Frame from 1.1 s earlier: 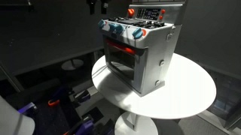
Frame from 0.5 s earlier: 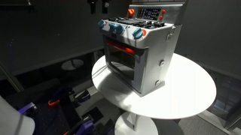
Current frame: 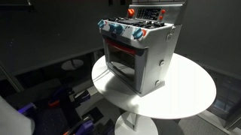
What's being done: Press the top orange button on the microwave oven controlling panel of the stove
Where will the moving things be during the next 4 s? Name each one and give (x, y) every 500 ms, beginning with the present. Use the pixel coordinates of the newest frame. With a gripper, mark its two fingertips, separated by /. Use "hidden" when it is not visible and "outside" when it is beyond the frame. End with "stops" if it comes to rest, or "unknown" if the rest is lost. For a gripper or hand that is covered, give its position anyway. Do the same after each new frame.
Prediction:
black two-finger robot gripper: (111, 5)/(123, 5) (134, 8)/(146, 7) (148, 9)/(159, 8) (151, 10)/(162, 9) (158, 12)/(168, 11) (161, 13)/(172, 12) (162, 13)/(173, 13) (156, 10)/(167, 10) outside

